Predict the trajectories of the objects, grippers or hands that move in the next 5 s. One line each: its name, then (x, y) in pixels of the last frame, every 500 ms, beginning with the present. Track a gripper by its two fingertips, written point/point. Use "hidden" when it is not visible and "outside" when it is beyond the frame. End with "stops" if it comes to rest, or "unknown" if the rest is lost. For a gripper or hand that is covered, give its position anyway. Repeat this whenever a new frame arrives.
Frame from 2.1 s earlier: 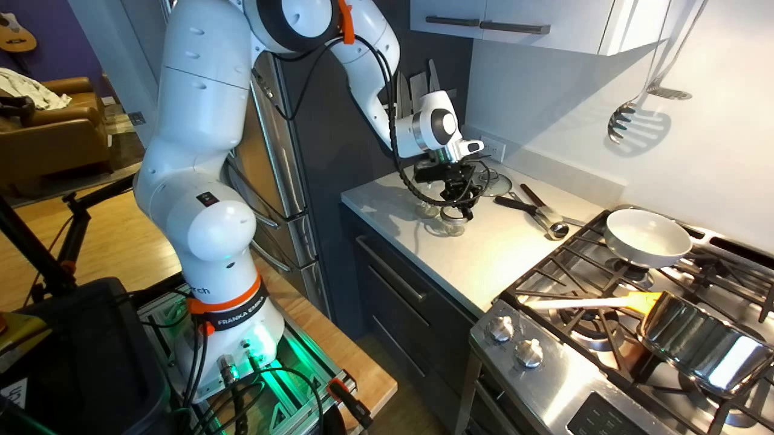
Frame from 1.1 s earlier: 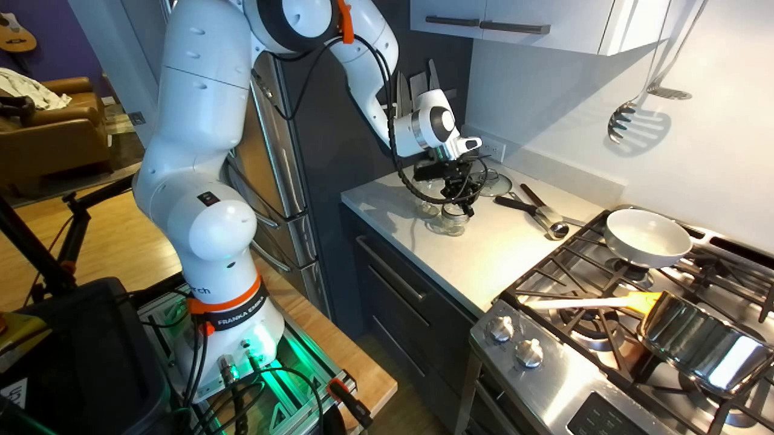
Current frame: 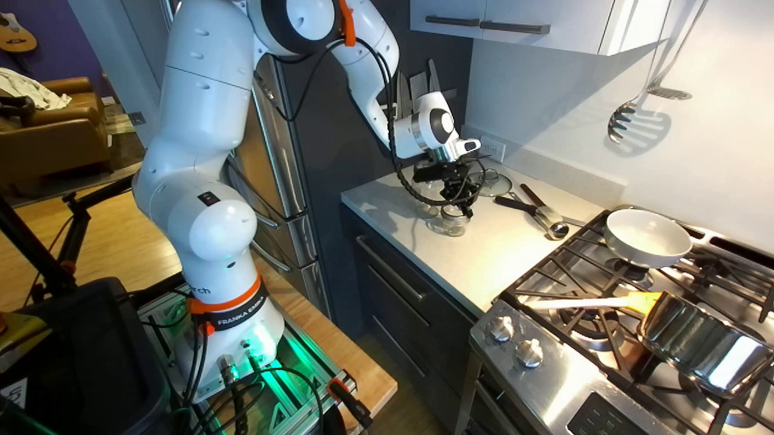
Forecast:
gripper: (471, 217)/(469, 217) (471, 218)/(469, 218) (471, 218)/(469, 218) (473, 218)/(468, 218) (476, 217)/(464, 218) (480, 216)/(461, 217) (485, 214)/(460, 215) (487, 214)/(463, 215) stops

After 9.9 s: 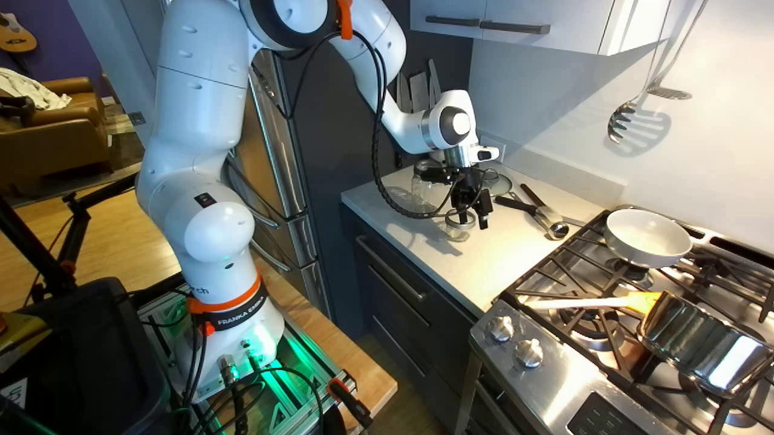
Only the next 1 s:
gripper: (485, 229)/(466, 224) (486, 220)/(467, 215) (489, 199)/(468, 193)

